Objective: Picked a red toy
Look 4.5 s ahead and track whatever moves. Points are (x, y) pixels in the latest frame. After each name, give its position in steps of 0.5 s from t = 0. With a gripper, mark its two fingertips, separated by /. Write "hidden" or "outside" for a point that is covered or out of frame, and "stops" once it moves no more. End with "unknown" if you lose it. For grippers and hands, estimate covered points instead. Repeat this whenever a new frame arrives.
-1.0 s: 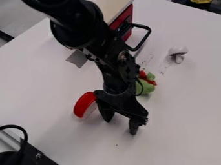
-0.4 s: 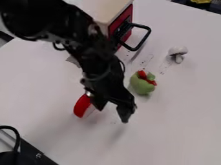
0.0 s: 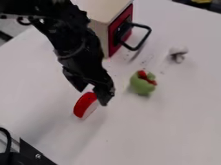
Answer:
red and white toy: (86, 105) (86, 105) (73, 98) (55, 89) (38, 80) (38, 82) (39, 83) stops
black robot gripper: (80, 92)/(104, 105) (73, 105)/(94, 119) (60, 99)/(79, 112) (46, 88)/(63, 99) (31, 78)/(47, 87) (30, 80)/(48, 90) (29, 74)/(46, 83) (32, 66)/(48, 77) (68, 78)/(87, 91) (108, 86)/(132, 99)

